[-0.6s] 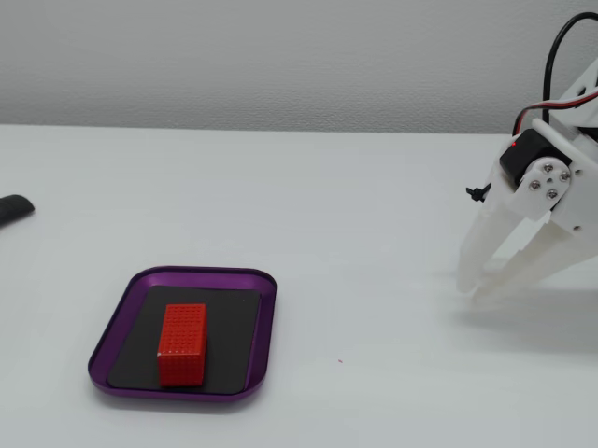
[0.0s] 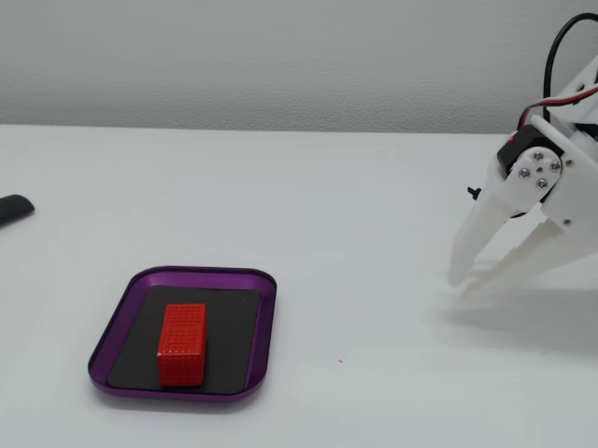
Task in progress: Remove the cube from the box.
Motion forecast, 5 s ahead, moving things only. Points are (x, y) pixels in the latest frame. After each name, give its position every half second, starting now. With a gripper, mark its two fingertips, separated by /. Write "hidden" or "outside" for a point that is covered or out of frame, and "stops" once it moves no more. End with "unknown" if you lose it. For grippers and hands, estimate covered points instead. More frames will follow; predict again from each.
red block: (182, 344) (182, 344) (182, 344) (182, 344) (182, 344) (182, 344) (189, 316) (217, 256) (309, 143) (441, 261) (448, 312)
white robot gripper: (453, 284)/(464, 296) (356, 262)/(393, 279) (258, 240)/(321, 262) (170, 242)/(255, 265) (135, 305)/(225, 321) (143, 329)/(214, 340) (160, 309)/(217, 317) (185, 253)/(243, 261) (276, 140)/(335, 149) (407, 254)/(463, 259) (417, 301)/(468, 306)

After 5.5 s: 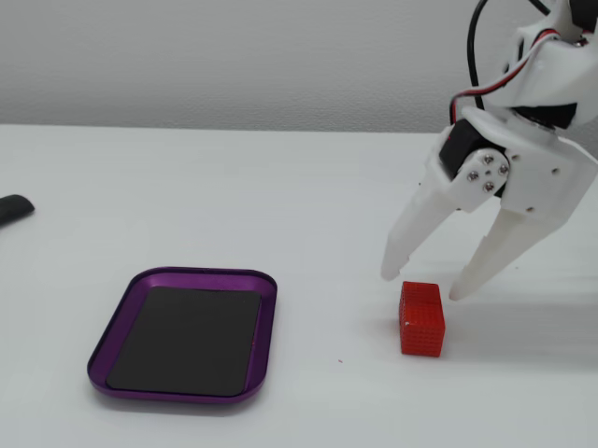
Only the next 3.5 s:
white robot gripper: (388, 278)/(454, 298) (397, 94)/(445, 152) (391, 213)/(437, 257) (421, 238)/(451, 267) (452, 263)/(465, 277) (458, 268)/(468, 279) stops

